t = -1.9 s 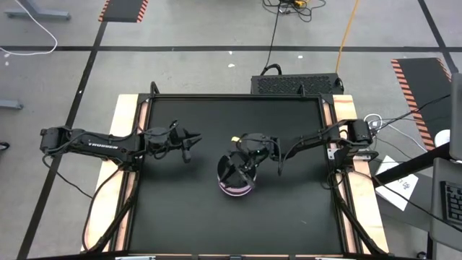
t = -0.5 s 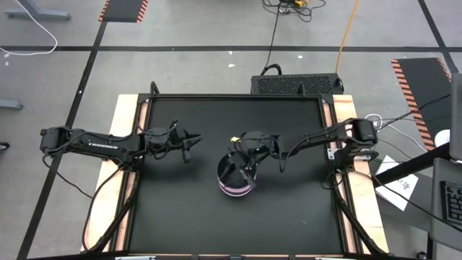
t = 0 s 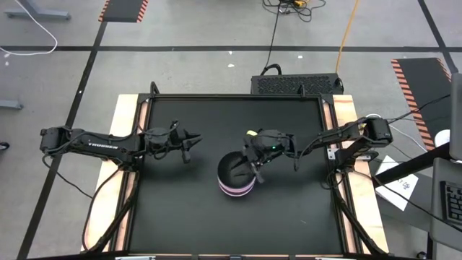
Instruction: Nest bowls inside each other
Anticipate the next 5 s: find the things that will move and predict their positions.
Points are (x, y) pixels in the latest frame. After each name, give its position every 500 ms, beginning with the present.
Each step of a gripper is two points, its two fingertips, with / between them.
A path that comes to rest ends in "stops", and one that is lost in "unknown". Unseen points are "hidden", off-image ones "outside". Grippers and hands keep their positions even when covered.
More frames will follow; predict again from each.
left gripper: (203, 138)/(201, 134) (203, 138)/(201, 134) (203, 138)/(201, 134) (203, 138)/(201, 134) (203, 138)/(201, 134) (202, 138)/(201, 134) (197, 141)/(196, 137) (187, 147)/(186, 142) (182, 149)/(182, 144) (182, 151)/(182, 147) (183, 155)/(183, 150)
right gripper: (230, 169)/(235, 176) (234, 170)/(238, 177) (234, 168)/(238, 175) (235, 168)/(238, 175) (238, 167)/(241, 174) (250, 159)/(253, 166) (270, 153)/(271, 161) (282, 153)/(283, 160) (287, 151)/(287, 158) stops

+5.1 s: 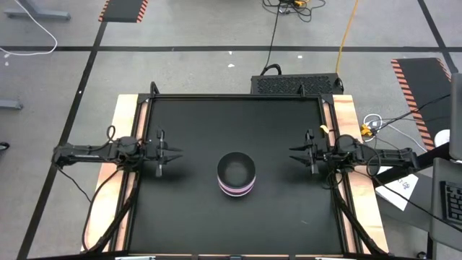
right gripper: (289, 149)/(289, 157) (287, 149)/(288, 157) (289, 155)/(291, 163) (291, 161)/(295, 169) (293, 167)/(298, 174) (294, 169)/(299, 176) stops

